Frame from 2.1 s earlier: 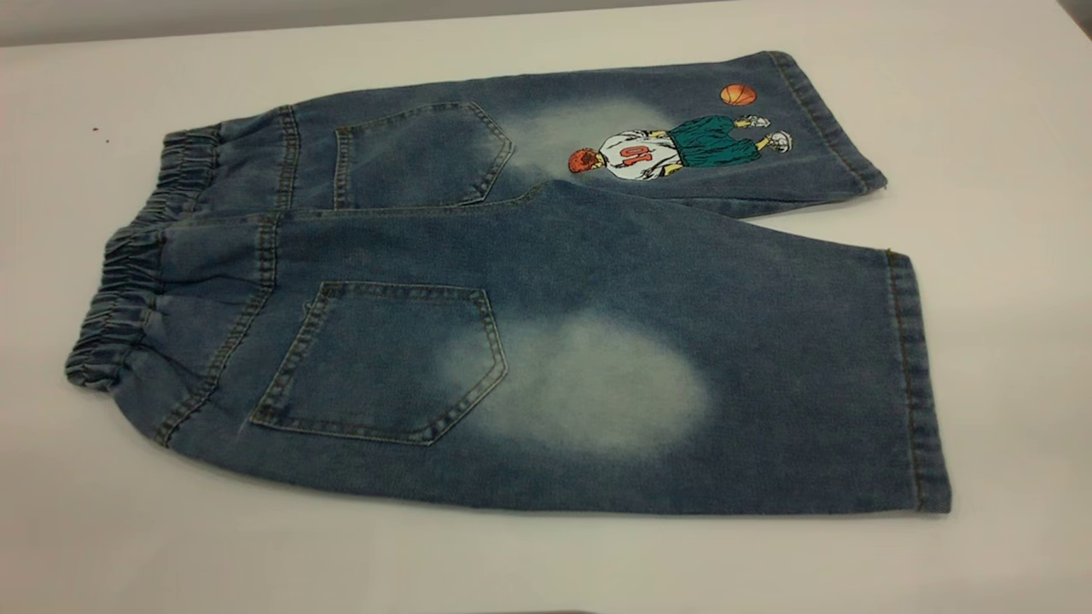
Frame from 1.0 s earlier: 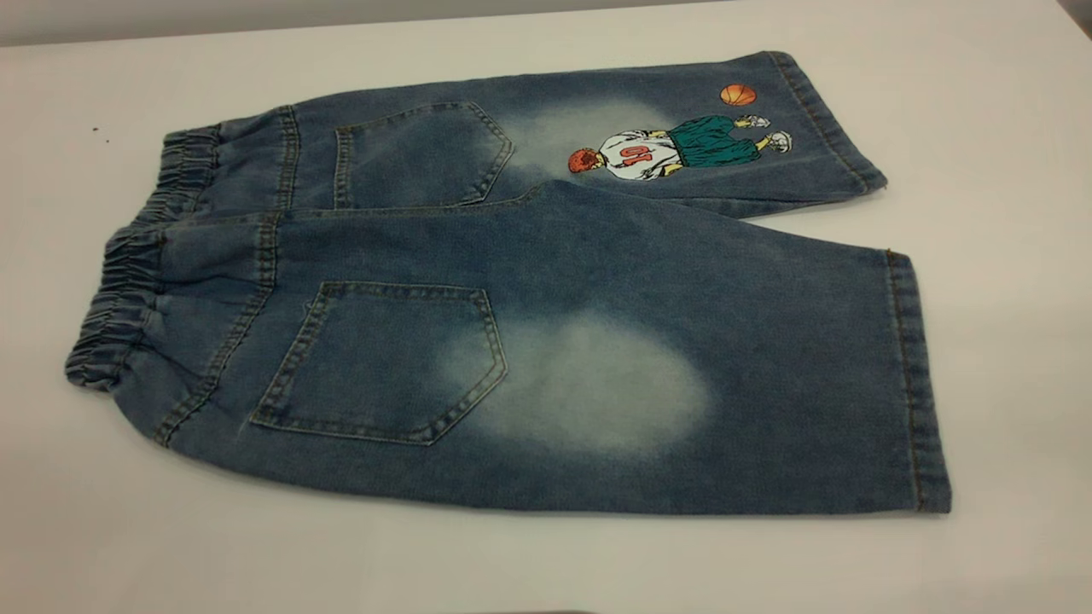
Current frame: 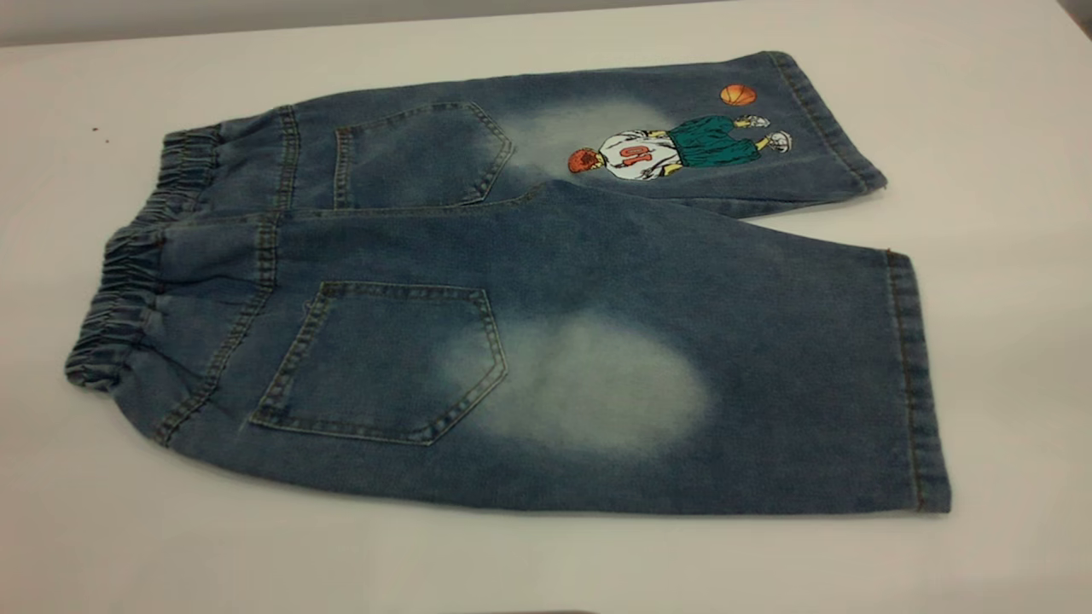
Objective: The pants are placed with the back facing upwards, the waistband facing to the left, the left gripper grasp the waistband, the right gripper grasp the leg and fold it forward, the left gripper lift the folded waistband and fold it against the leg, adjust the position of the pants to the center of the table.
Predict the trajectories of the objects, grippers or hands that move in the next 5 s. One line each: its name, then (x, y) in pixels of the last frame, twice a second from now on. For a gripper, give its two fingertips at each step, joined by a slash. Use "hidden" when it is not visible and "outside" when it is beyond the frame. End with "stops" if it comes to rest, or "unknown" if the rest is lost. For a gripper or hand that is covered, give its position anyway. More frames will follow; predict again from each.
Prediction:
blue denim pants: (515, 293) (515, 293) (515, 293) (515, 293) (516, 293) (520, 292) (524, 292) (503, 276) (482, 260) (462, 245) (483, 209)
left gripper: outside outside (25, 317)/(14, 341) (110, 342)/(92, 339) (155, 367)/(132, 359) (163, 347)/(143, 342) (171, 327)/(154, 324) (167, 308)/(151, 308) (164, 288)/(149, 293) (161, 269)/(147, 277) (198, 197)/(179, 219)
right gripper: outside outside (983, 74)/(1080, 115) (968, 46)/(1062, 87) (957, 89)/(1052, 131) (905, 278)/(1006, 319) (853, 466)/(961, 508) (780, 342)/(858, 381) (707, 219)/(755, 255) (634, 95)/(653, 128) (670, 75)/(686, 104)

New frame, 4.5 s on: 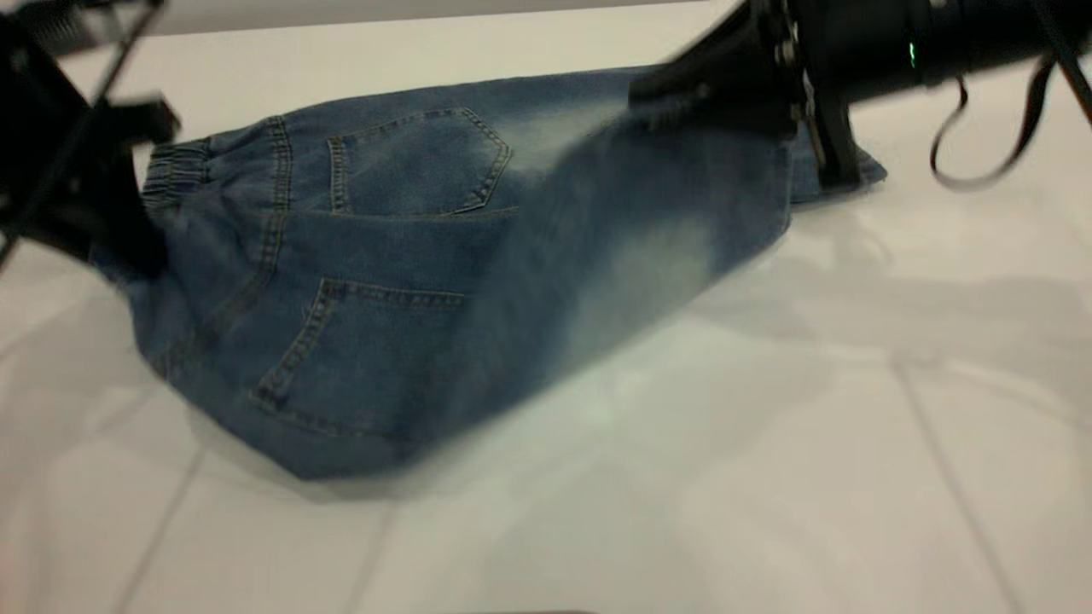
blue denim pants: (461, 244) (484, 207) (507, 171) (520, 140) (520, 150) (520, 150) (520, 150) (523, 150) (533, 145) (536, 132) (554, 150)
left gripper: (160, 268)/(147, 276) (199, 194)/(180, 217) (238, 121)/(213, 158) (281, 28)/(251, 105) (261, 12)/(213, 80) (231, 109)/(171, 169) (237, 144)/(176, 206) (238, 168)/(180, 216) (245, 152)/(225, 174) (227, 49)/(212, 70) outside
right gripper: (631, 90)/(648, 123) (671, 74)/(687, 103) (711, 58)/(726, 83) (716, 16)/(744, 66) (713, 2)/(710, 19) (708, 5)/(705, 24) (710, 5)/(706, 24) (695, 14)/(691, 33) (596, 56)/(606, 79) (433, 82)/(500, 131) outside

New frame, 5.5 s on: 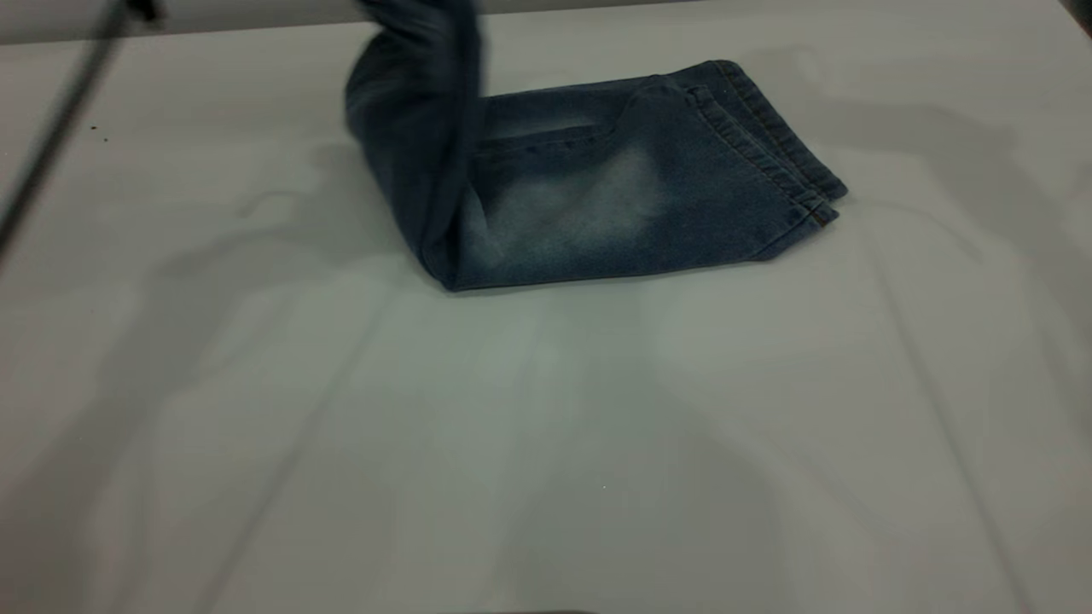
blue denim pants: (572, 167) (609, 170) (629, 173) (626, 182) (610, 198) (594, 214) stops

